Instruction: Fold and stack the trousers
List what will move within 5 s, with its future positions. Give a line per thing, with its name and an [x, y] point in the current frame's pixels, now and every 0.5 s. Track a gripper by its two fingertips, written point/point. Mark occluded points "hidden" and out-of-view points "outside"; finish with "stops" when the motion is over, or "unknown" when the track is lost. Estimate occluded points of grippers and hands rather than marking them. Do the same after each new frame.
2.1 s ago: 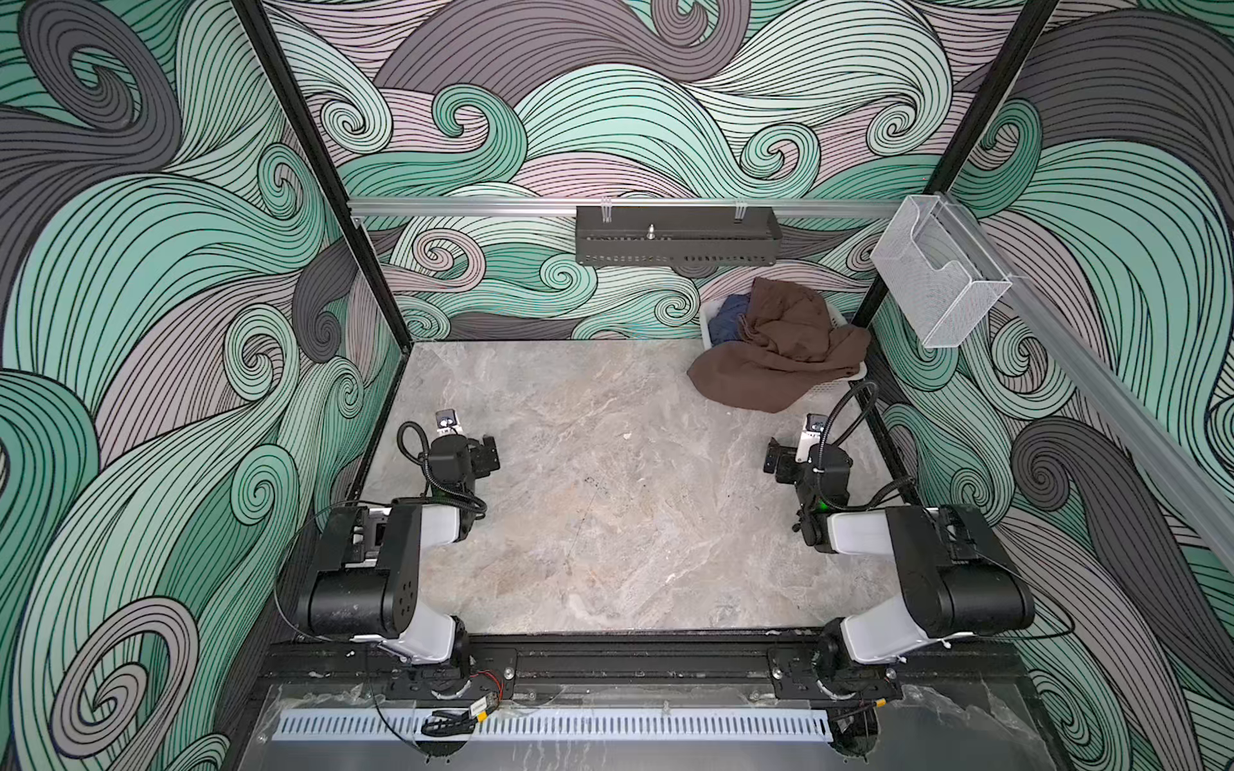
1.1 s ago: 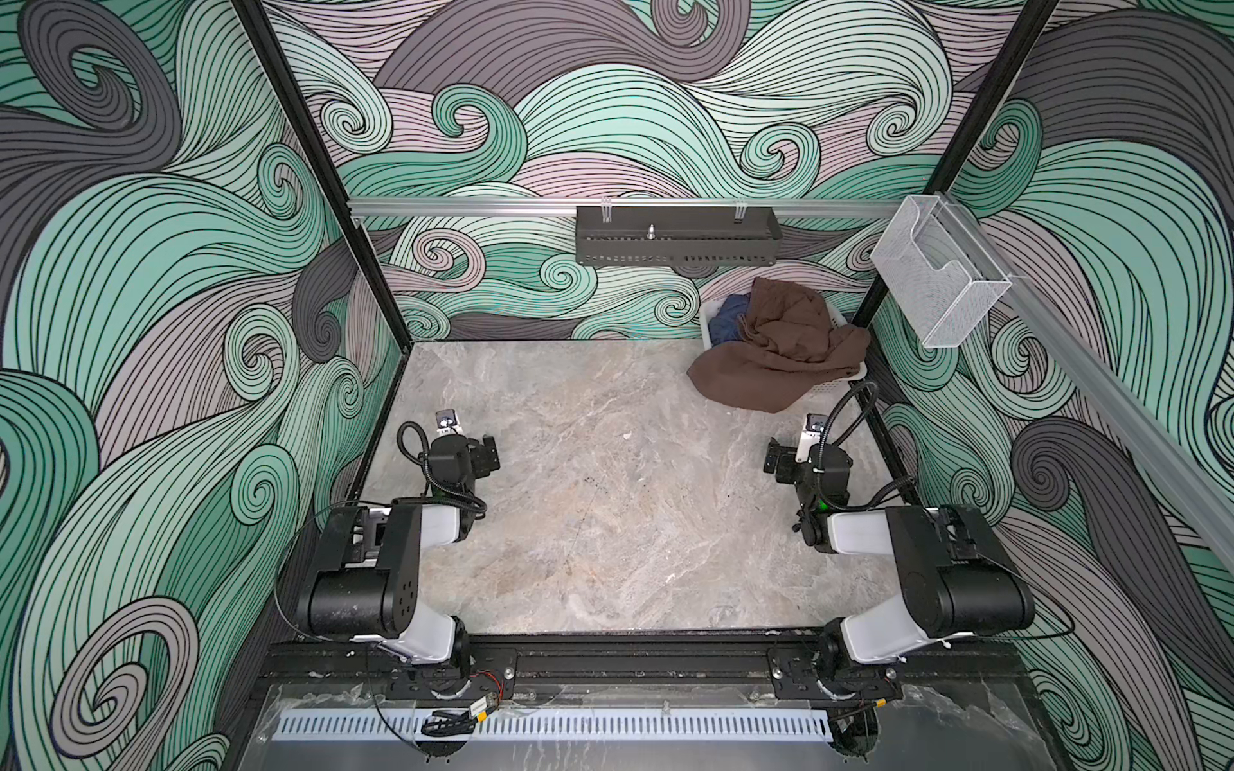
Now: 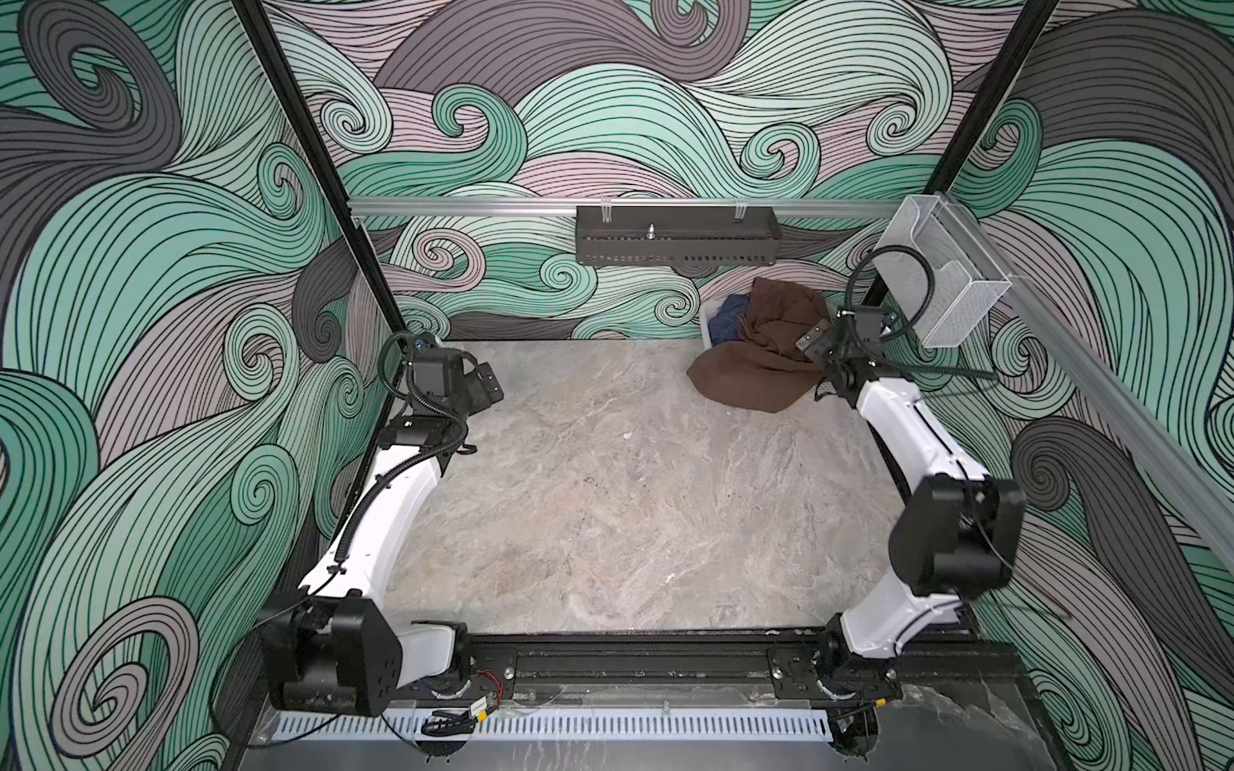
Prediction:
brown trousers: [777, 351] [773, 351] [770, 350] [781, 335] [791, 320] [750, 294] [688, 368] [665, 479] stops
left gripper: [488, 366]/[501, 395] [511, 370]/[519, 401] [518, 359]/[524, 388] [512, 363]/[521, 393] [506, 368]/[517, 398] [503, 400]/[514, 432] [497, 419]/[504, 453] [505, 443]/[510, 475] [541, 470]/[541, 495] [628, 519]/[626, 542] [688, 535]/[686, 556]
right gripper: [804, 339]/[819, 360] [816, 333]/[825, 357] [806, 336]/[812, 350] [810, 293]/[815, 305] [813, 249]/[819, 260] [785, 235]/[789, 247] [711, 309]/[716, 321] [694, 446]/[696, 462] [738, 471]/[739, 497] [741, 501]/[741, 526] [744, 501]/[744, 526]

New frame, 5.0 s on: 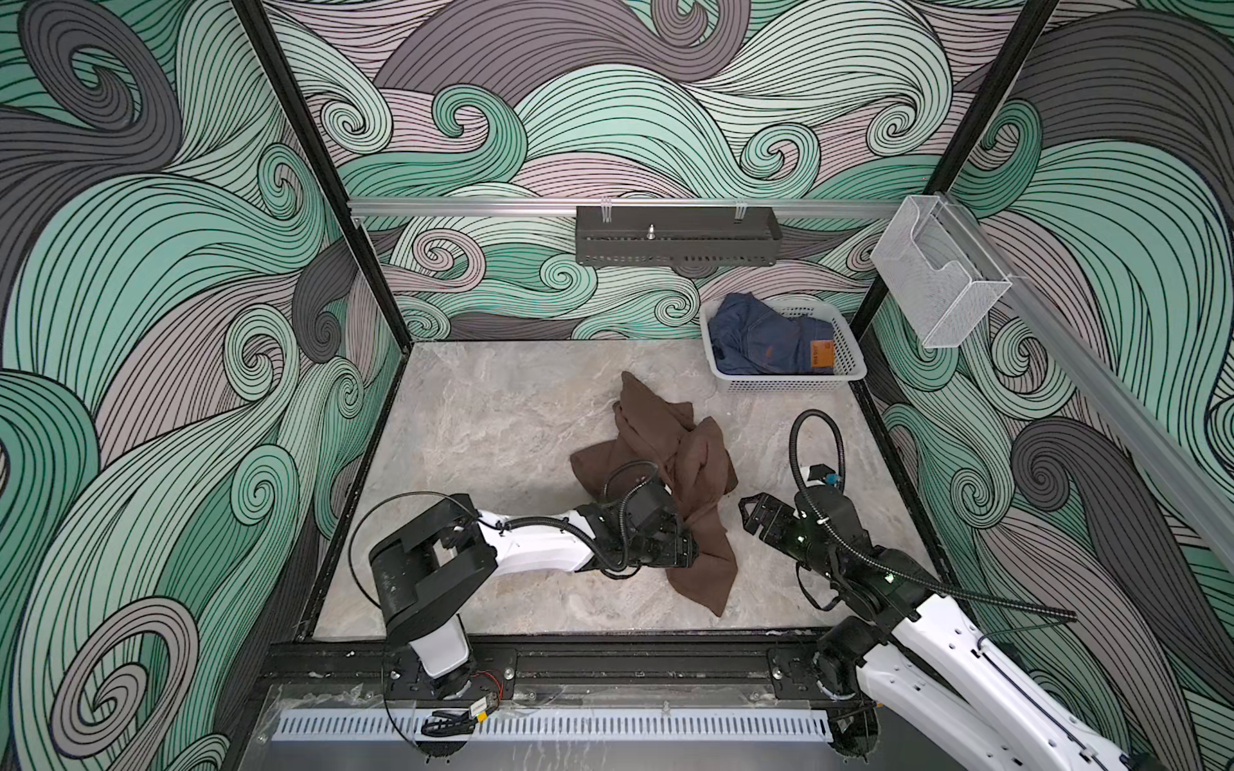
brown trousers: [665, 482] [654, 463] [621, 463] [611, 460] [629, 446] [642, 454] [642, 481] [652, 503] stops
left gripper: [692, 538]/[690, 559] [625, 490]/[621, 509] [496, 459]/[492, 468] [465, 455]/[463, 464] [436, 429]/[434, 438] [424, 426]/[422, 435] [425, 447]/[423, 456] [426, 461]/[424, 471] stops
right gripper: [744, 501]/[744, 526] [742, 497]/[742, 520] [712, 468]/[717, 490] [691, 470]/[698, 487] [720, 422]/[723, 433] [725, 411]/[729, 422] [715, 453]/[721, 468] [764, 527]/[776, 557] [775, 570]/[786, 602] [775, 571]/[782, 602] [776, 565]/[780, 580]

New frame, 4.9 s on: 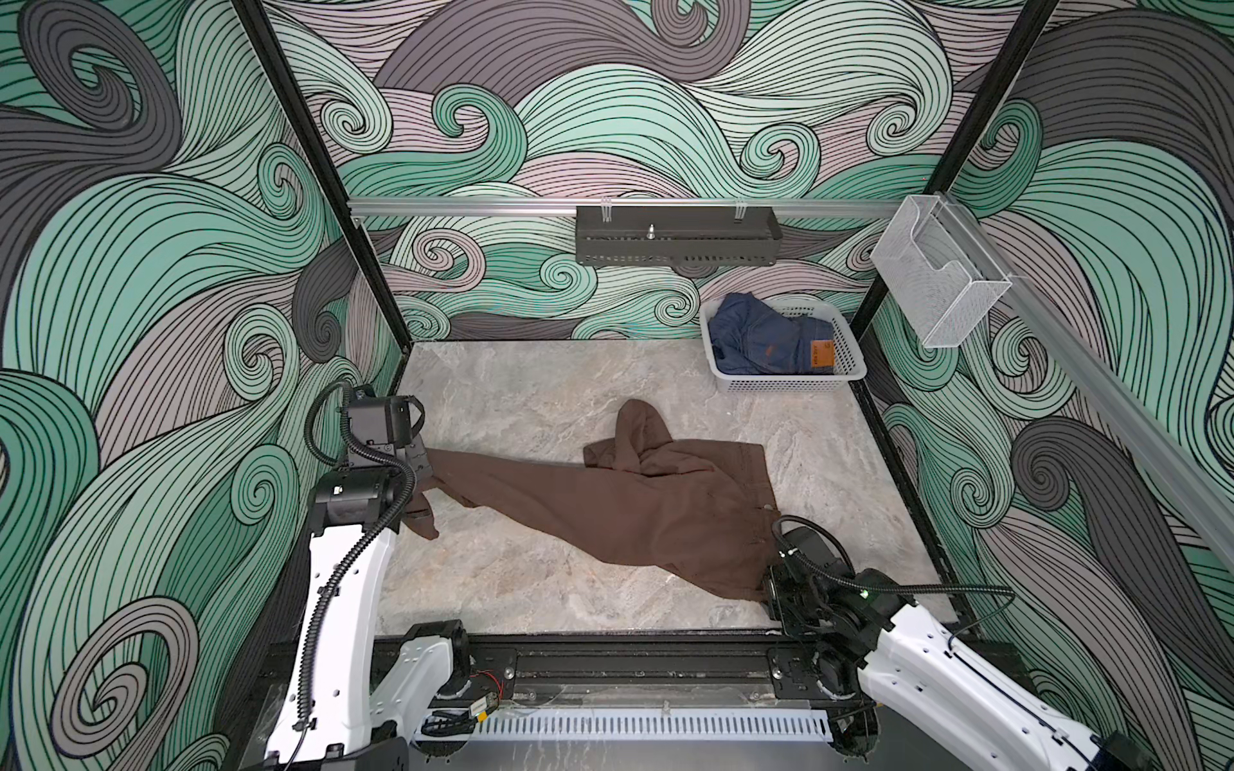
brown trousers: [652, 503] [626, 481] [621, 479] [625, 417] [631, 467] [650, 500] [671, 519] stops
left gripper: [424, 463]/[422, 472] [405, 448]/[400, 458] [401, 448]/[395, 458] [383, 383]/[378, 392] [396, 465]/[391, 475] [395, 514]/[390, 523] [389, 538]/[384, 548] [415, 476]/[398, 503] [503, 423]/[494, 446] [594, 382]/[588, 399] [661, 372]/[663, 389]
right gripper: [767, 580]/[771, 596] [812, 505]/[813, 517] [823, 480]/[823, 490] [834, 379]/[836, 391] [832, 463]/[834, 474] [839, 513]/[841, 524] [848, 538]/[851, 552] [843, 511]/[862, 561] [811, 486]/[830, 537] [764, 455]/[787, 495] [758, 449]/[777, 484]

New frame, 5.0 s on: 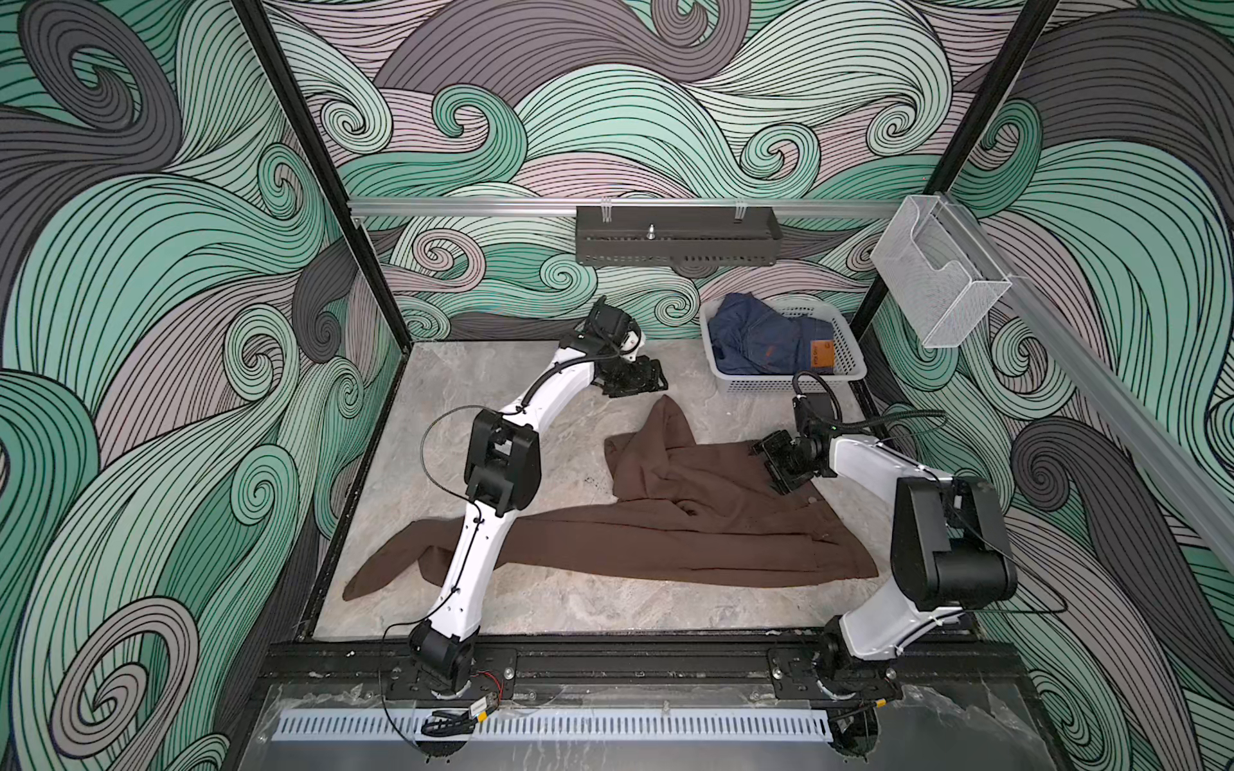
left gripper: [661, 372]/[663, 389] [663, 397]/[657, 412] [627, 376]/[621, 387] [561, 354]/[555, 368] [548, 370]/[536, 391] [511, 403]/[496, 422] [528, 418]/[511, 443] [532, 414]/[525, 424] [524, 376]/[520, 385] [556, 392]/[543, 402] [581, 410]/[562, 423]
right gripper: [758, 449]/[777, 484] [767, 449]/[787, 480] [779, 453]/[794, 484] [780, 454]/[796, 484] [789, 455]/[806, 486] [777, 455]/[802, 493] stops

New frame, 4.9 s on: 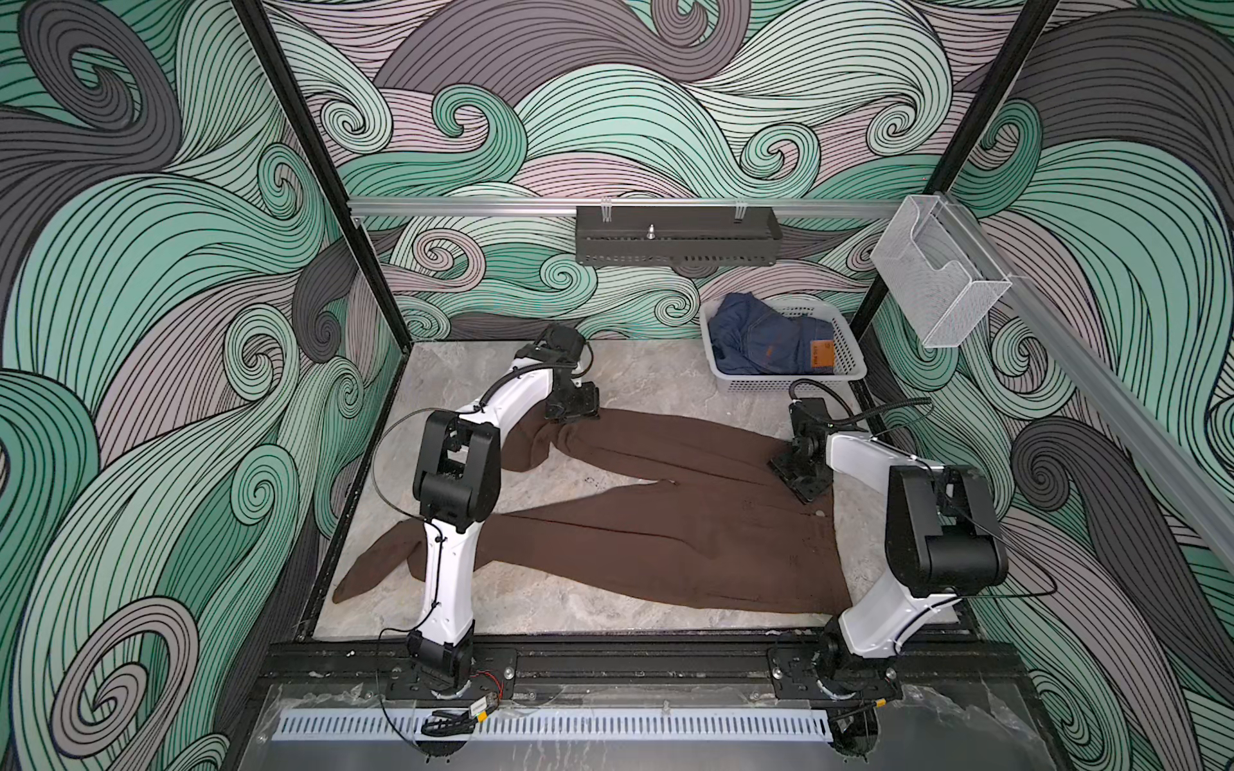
brown trousers: [657, 518] [657, 517] [657, 517] [657, 517] [657, 515] [662, 513] [652, 513] [647, 508] [648, 499] [650, 489] [647, 487]
left gripper: [596, 405]/[577, 416] [522, 429]/[504, 448] [509, 439]/[493, 460] [511, 445]/[497, 466] [475, 415]/[469, 424] [396, 414]/[391, 422] [382, 438]/[373, 454] [397, 435]/[383, 454] [417, 415]/[405, 432] [437, 395]/[426, 409] [423, 384]/[408, 406]
right gripper: [773, 463]/[800, 499] [773, 466]/[802, 504] [773, 466]/[802, 505] [773, 466]/[802, 505] [776, 466]/[805, 505] [789, 463]/[817, 500] [799, 468]/[827, 506] [802, 460]/[828, 497] [798, 438]/[819, 471] [793, 415]/[810, 445] [779, 417]/[801, 454]

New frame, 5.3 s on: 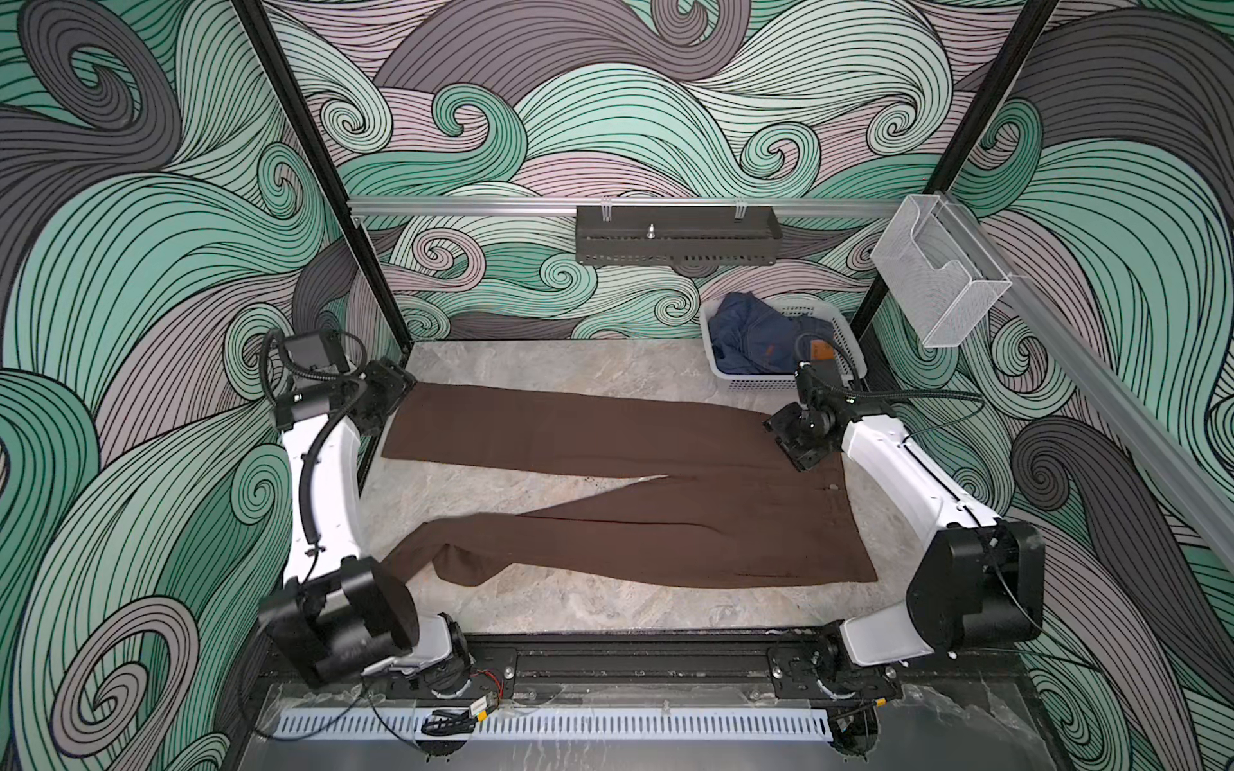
left gripper: [411, 380]/[393, 407] [413, 482]/[391, 534] [416, 520]/[403, 552] [420, 502]/[413, 518] [431, 427]/[424, 439] [433, 472]/[423, 487] [427, 492]/[408, 518] [457, 478]/[432, 506] [469, 490]/[449, 511] [449, 491]/[438, 506] [386, 476]/[380, 490]
right gripper: [769, 422]/[796, 465] [752, 495]/[789, 536] [751, 500]/[789, 539] [751, 504]/[790, 543] [756, 507]/[794, 545] [763, 507]/[802, 546] stops

